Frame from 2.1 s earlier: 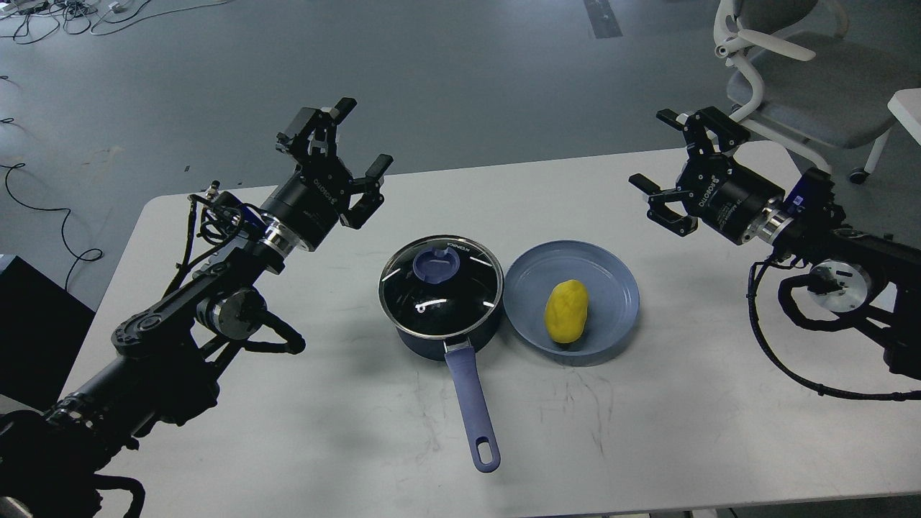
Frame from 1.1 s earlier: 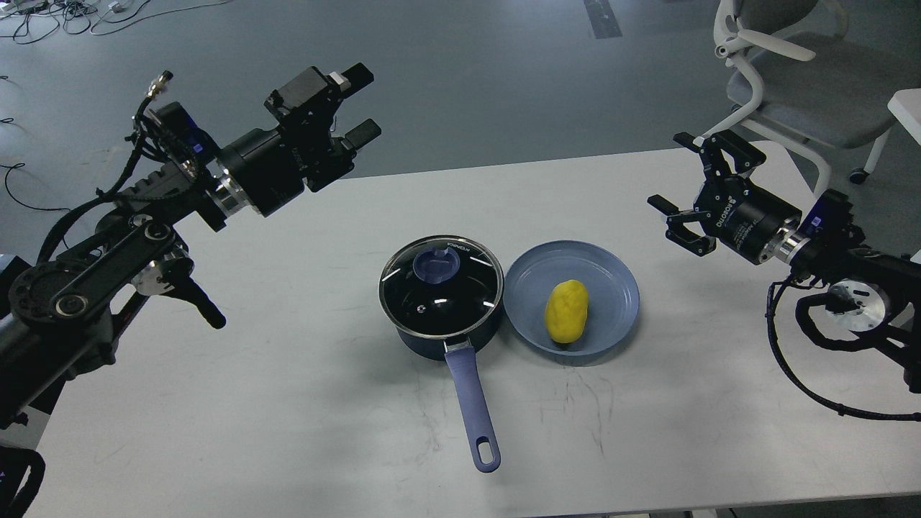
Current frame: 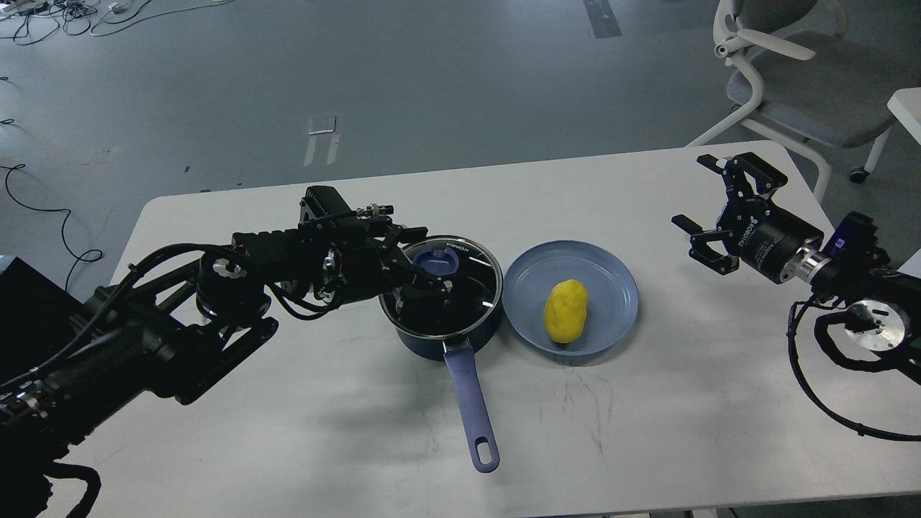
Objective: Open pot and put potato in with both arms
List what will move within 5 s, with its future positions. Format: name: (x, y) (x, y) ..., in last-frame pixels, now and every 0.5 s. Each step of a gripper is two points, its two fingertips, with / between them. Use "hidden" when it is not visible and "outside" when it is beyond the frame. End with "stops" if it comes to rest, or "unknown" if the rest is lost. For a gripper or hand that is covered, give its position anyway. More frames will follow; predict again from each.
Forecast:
glass lid with blue knob: (442, 286) (442, 286) (430, 258) (273, 259) (231, 320) (244, 333) stops
robot's left gripper: (466, 284)/(433, 242) (463, 281)/(443, 256) (448, 249)/(435, 233) (290, 252)/(274, 238) (246, 304)/(227, 294) (266, 323)/(234, 307) (272, 321)/(229, 302) (231, 119)/(214, 150) (242, 86)/(241, 130) (271, 86)/(272, 130) (282, 89)/(282, 132)
robot's right gripper: (698, 159)/(673, 215) (693, 161)/(668, 217) (694, 162)/(669, 218) (692, 167)/(668, 223) (691, 167)/(667, 222) (691, 168)/(667, 224) (694, 167)/(671, 223) (697, 122)/(680, 181) (607, 158)/(646, 174) (572, 284)/(621, 267) (576, 304)/(625, 291)

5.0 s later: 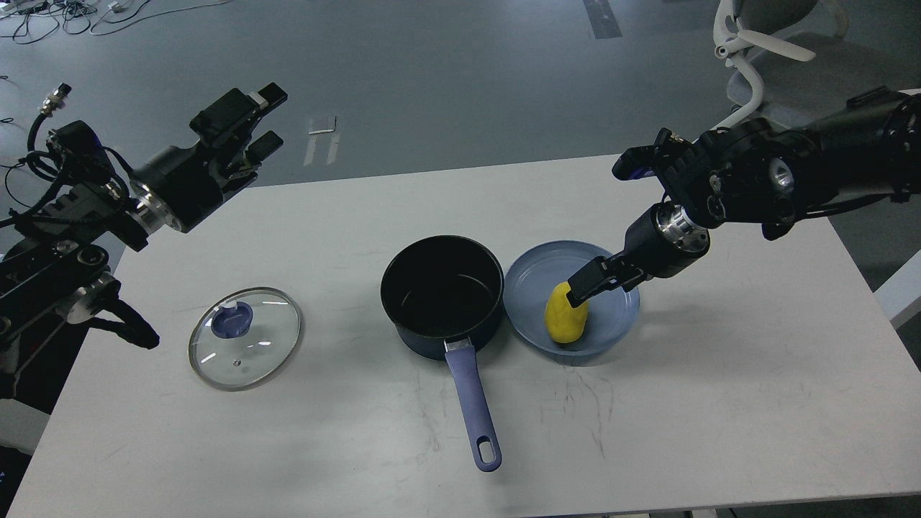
yellow potato: (567, 311) (567, 311) (567, 311) (567, 314) (567, 314) (570, 312) (573, 314) (569, 311) (564, 297) (541, 249) (488, 246)
robot's right gripper: (575, 304)/(624, 292) (559, 319)/(608, 305) (557, 322)/(605, 307) (546, 309)/(594, 300) (547, 310)/(594, 300) (557, 312)/(600, 302) (556, 309)/(586, 304) (565, 310)/(579, 307) (557, 294)/(572, 291) (536, 238)/(552, 234) (483, 238)/(499, 235)

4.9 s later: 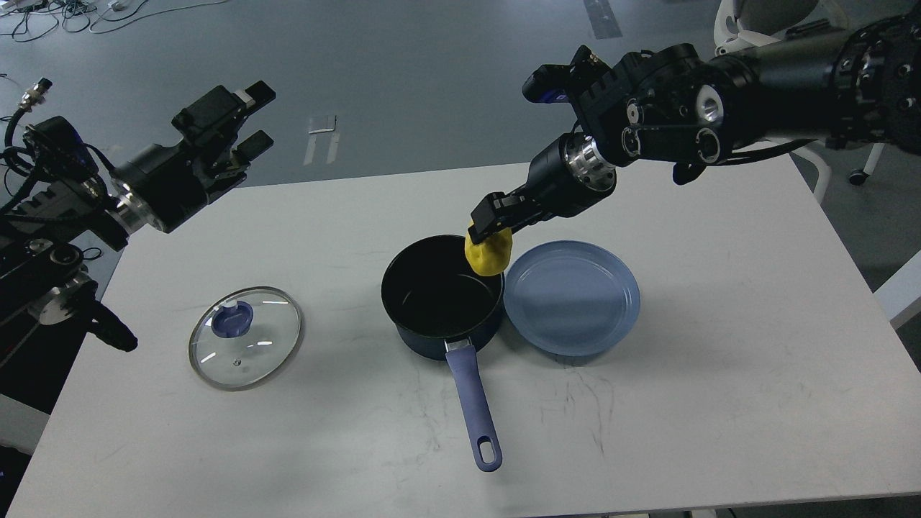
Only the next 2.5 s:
yellow potato: (488, 248) (490, 235) (481, 256) (474, 278) (436, 311) (433, 300)
robot's left gripper: (270, 87)/(272, 132) (272, 89)/(274, 134) (275, 89)/(277, 134) (274, 90)/(277, 135) (270, 89)/(272, 134) (240, 84)/(261, 138)
robot's right gripper: (484, 243)/(500, 239) (486, 226)/(503, 226) (476, 247)/(494, 247) (465, 247)/(506, 251) (431, 227)/(477, 236) (552, 67)/(555, 126)

